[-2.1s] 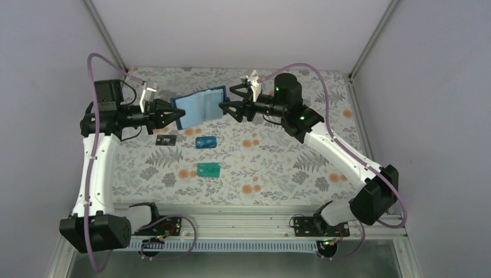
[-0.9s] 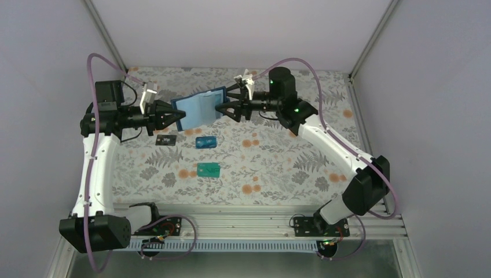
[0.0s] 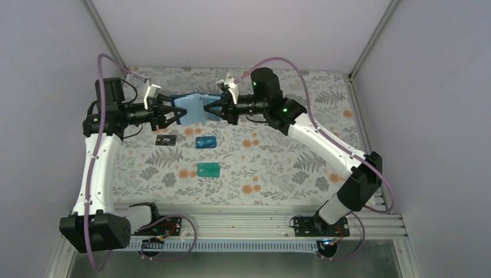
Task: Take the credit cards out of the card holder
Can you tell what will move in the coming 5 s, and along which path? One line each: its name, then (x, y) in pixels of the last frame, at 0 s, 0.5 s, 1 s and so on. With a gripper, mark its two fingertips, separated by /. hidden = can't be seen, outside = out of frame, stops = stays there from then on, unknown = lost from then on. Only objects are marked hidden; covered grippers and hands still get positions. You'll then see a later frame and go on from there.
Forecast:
blue card holder: (196, 108) (188, 107) (185, 108) (189, 109) (195, 111) (194, 111) (193, 111) (191, 110) (206, 101) (216, 101) (209, 116)
blue credit card: hidden hidden hidden hidden hidden hidden hidden hidden hidden (213, 104) (206, 120)
robot's left gripper: (183, 103)/(186, 111) (185, 99)/(191, 116) (180, 97)/(191, 110) (187, 105)/(188, 106) (188, 109)/(189, 110) (188, 109)/(188, 110) (188, 109)/(188, 110) (188, 109)/(188, 110) (186, 102)/(189, 116) (177, 95)/(188, 109) (186, 101)/(195, 118)
robot's right gripper: (204, 108)/(205, 107) (193, 108)/(194, 107) (190, 111)/(191, 109) (199, 108)/(200, 107) (216, 115)/(222, 100) (215, 119)/(220, 104) (207, 117)/(211, 106) (194, 118)/(199, 108) (199, 111)/(200, 110) (232, 105)/(233, 104) (216, 117)/(217, 115)

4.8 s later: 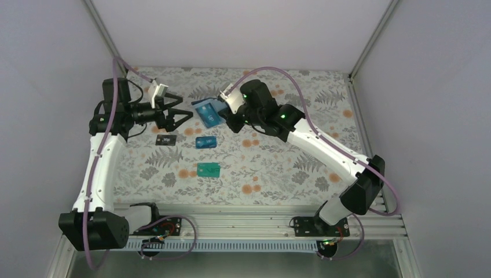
blue card holder: (211, 111) (206, 124) (207, 130) (201, 114) (195, 107) (190, 104) (186, 102) (184, 102) (182, 102) (184, 102) (191, 104)
blue credit card: (208, 115) (202, 128) (203, 134) (193, 120) (186, 115) (182, 114) (179, 113) (177, 111) (175, 110) (177, 110) (185, 112)
robot's left gripper: (182, 99)/(192, 114) (190, 105)/(200, 123) (199, 122)/(199, 127) (191, 115)/(191, 116) (175, 102)/(177, 103) (175, 101)/(176, 102) (177, 103)/(178, 104) (170, 102)/(171, 102) (170, 102)/(171, 102) (172, 101)/(173, 101) (182, 105)/(183, 106)
robot's right gripper: (219, 113)/(220, 112) (212, 124)/(212, 123) (215, 131)/(216, 128) (225, 116)/(232, 104) (200, 146)/(200, 135) (173, 136)/(176, 129) (196, 105)/(203, 100) (185, 122)/(190, 114) (162, 133)/(166, 124) (178, 111)/(183, 104) (199, 110)/(202, 103)

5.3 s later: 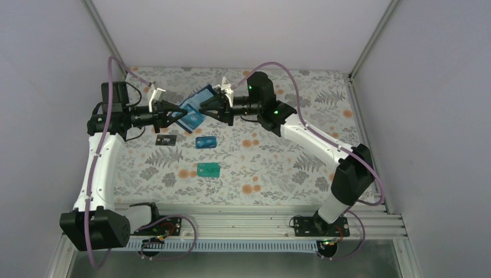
blue credit card: (191, 116) (191, 120) (191, 121) (192, 121) (192, 120) (193, 119) (195, 119) (196, 118) (198, 116) (201, 116) (206, 110)
robot's right gripper: (200, 111)/(201, 106) (198, 115)/(199, 111) (200, 121)/(200, 117) (202, 122)/(203, 119) (199, 124)/(199, 123) (203, 123)/(203, 122) (204, 123)/(204, 122) (206, 122)/(206, 121) (210, 118)/(210, 117) (213, 118)/(213, 117) (218, 112)/(218, 111)

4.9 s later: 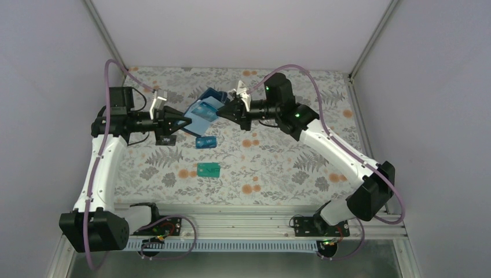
blue card holder: (205, 111) (204, 111) (203, 111) (170, 96) (169, 94) (169, 95) (169, 95) (171, 96) (185, 104) (200, 113) (222, 113)
blue credit card: (206, 111) (213, 105) (221, 99) (220, 107) (207, 140) (207, 142) stops
robot's left gripper: (191, 118)/(191, 120) (190, 116)/(191, 118) (189, 115)/(190, 116) (161, 101)/(162, 101) (159, 99)/(160, 100) (158, 99)/(160, 100) (158, 99)/(160, 100) (159, 99)/(160, 100) (167, 101)/(168, 102) (188, 114)/(189, 115) (193, 114)/(196, 122)
robot's right gripper: (217, 112)/(218, 111) (224, 107)/(224, 106) (232, 102)/(233, 101) (228, 106)/(228, 105) (213, 138)/(213, 137) (215, 140)/(215, 140) (216, 141)/(216, 140) (216, 139)/(217, 136) (219, 117)/(225, 106) (216, 111)/(222, 89) (218, 108)/(219, 107)

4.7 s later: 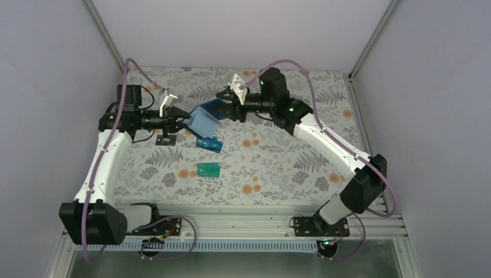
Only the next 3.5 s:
blue card holder: (207, 118) (235, 108) (255, 132) (268, 148) stops
robot's left gripper: (195, 118)/(196, 119) (184, 106)/(196, 120) (175, 105)/(190, 116) (174, 105)/(190, 116) (164, 103)/(183, 110) (146, 108)/(170, 111) (142, 110)/(168, 111) (146, 117)/(170, 118)
robot's right gripper: (212, 108)/(216, 97) (245, 105)/(246, 104) (267, 138)/(268, 138) (281, 138)/(290, 147) (317, 107)/(337, 114) (324, 125)/(346, 132) (316, 124)/(338, 129) (311, 121)/(333, 123)

